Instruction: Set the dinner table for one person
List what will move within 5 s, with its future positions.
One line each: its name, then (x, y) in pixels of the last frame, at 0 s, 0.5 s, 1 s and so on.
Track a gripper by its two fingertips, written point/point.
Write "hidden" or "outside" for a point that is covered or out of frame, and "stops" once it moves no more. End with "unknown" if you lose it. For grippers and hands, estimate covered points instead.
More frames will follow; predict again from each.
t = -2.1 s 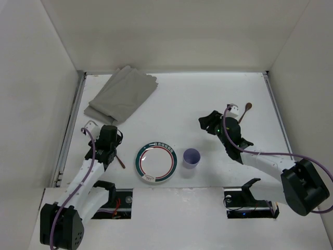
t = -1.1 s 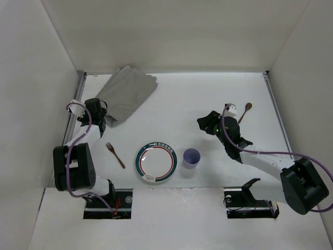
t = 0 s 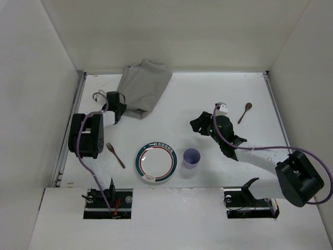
grey cloth placemat: (144, 88) (158, 97) (164, 102) (163, 103) (163, 103) (163, 103) (163, 103) (163, 103) (164, 104) (181, 103) (179, 108)
robot's left gripper: (122, 109)/(124, 107) (145, 120)/(146, 119) (150, 129)/(155, 125) (135, 135)/(140, 131) (129, 139)/(133, 134) (130, 139)/(134, 134) (135, 141)/(140, 135) (143, 134)/(148, 129) (148, 129)/(149, 128) (144, 128)/(145, 127) (137, 131)/(138, 130)
robot's right gripper: (191, 122)/(198, 123) (191, 121)/(199, 122) (186, 120)/(187, 120) (153, 121)/(161, 119) (149, 123)/(158, 120) (147, 126)/(156, 122) (152, 123)/(153, 123) (154, 119)/(154, 119) (178, 102)/(178, 102) (222, 116)/(223, 116) (226, 117)/(232, 124)

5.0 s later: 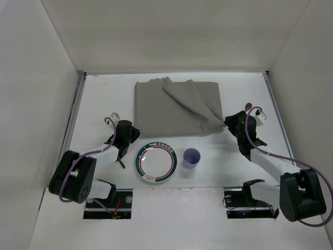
robot's left gripper: (137, 131)/(138, 130) (131, 136)/(137, 131) (131, 135)/(132, 134) (125, 134)/(130, 131) (125, 128)/(131, 123) (126, 116)/(134, 111) (132, 109)/(134, 108) (130, 111)/(131, 111) (128, 112)/(129, 111) (128, 112)/(133, 108) (136, 133)/(141, 130)
robot's right gripper: (226, 117)/(232, 124) (206, 121)/(215, 124) (210, 131)/(212, 132) (191, 93)/(200, 95) (192, 90)/(200, 91) (194, 93)/(194, 93) (209, 87)/(209, 87) (219, 86)/(220, 87) (217, 92)/(223, 96) (209, 117)/(209, 117) (197, 136)/(206, 137)

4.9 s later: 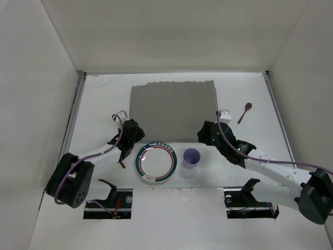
purple cup: (191, 158) (191, 158) (190, 155) (191, 130) (203, 84) (203, 86) stops
white plate with green rim: (156, 162) (156, 162) (156, 162) (156, 162) (156, 162) (156, 162) (156, 162) (156, 162) (156, 162) (155, 162) (160, 156)
robot's left gripper: (137, 132)/(142, 130) (134, 128)/(139, 125) (137, 125)/(143, 122) (137, 123)/(144, 120) (134, 124)/(141, 121) (135, 126)/(141, 123) (134, 126)/(140, 123) (134, 126)/(140, 123) (134, 126)/(141, 123) (134, 126)/(141, 123) (132, 125)/(139, 121)
robot's right gripper: (198, 133)/(207, 134) (197, 147)/(205, 146) (195, 155)/(197, 154) (199, 121)/(199, 121) (214, 80)/(214, 80) (212, 84)/(212, 84) (208, 84)/(214, 85) (214, 79)/(220, 81) (178, 148)/(184, 147) (173, 156)/(173, 156) (177, 149)/(177, 149)

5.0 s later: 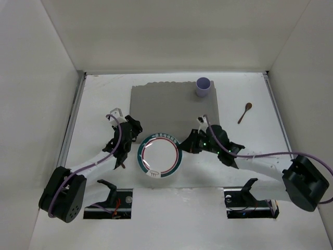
white plate with green rim: (160, 155) (171, 115) (172, 109) stops
wooden spoon: (245, 113) (245, 113) (245, 113) hidden hidden (245, 113) (245, 113) (245, 113) hidden hidden (200, 116)
robot's right gripper: (178, 146)/(178, 146) (190, 107)/(190, 107) (188, 110)/(189, 110) (189, 117)/(193, 119) (234, 108)/(236, 109) (246, 112)/(249, 114) (241, 114)/(244, 116) (238, 119)/(240, 121) (241, 119)/(242, 119) (205, 121)/(205, 121) (200, 126)/(200, 126)

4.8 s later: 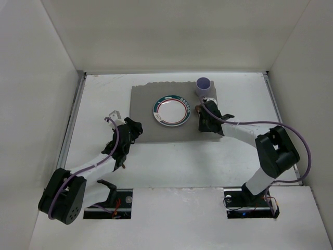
wooden fork: (116, 155) (116, 155) (116, 155) (116, 155) (116, 155) (116, 155) hidden (144, 116) stops
robot's left gripper: (133, 127)/(140, 123) (133, 128)/(139, 124) (128, 128)/(135, 124) (112, 147)/(117, 143) (114, 162)/(119, 157) (118, 160)/(120, 158) (121, 141)/(123, 139) (143, 118)/(145, 118) (143, 121)/(145, 121) (137, 121)/(145, 122) (119, 125)/(128, 120)
robot's right gripper: (200, 128)/(201, 128) (200, 122)/(202, 122) (201, 116)/(206, 117) (182, 128)/(184, 127) (183, 127)/(186, 127) (185, 126)/(188, 126) (188, 124)/(192, 124) (188, 124)/(192, 124) (188, 125)/(192, 125) (188, 124)/(193, 124) (208, 119)/(208, 119)

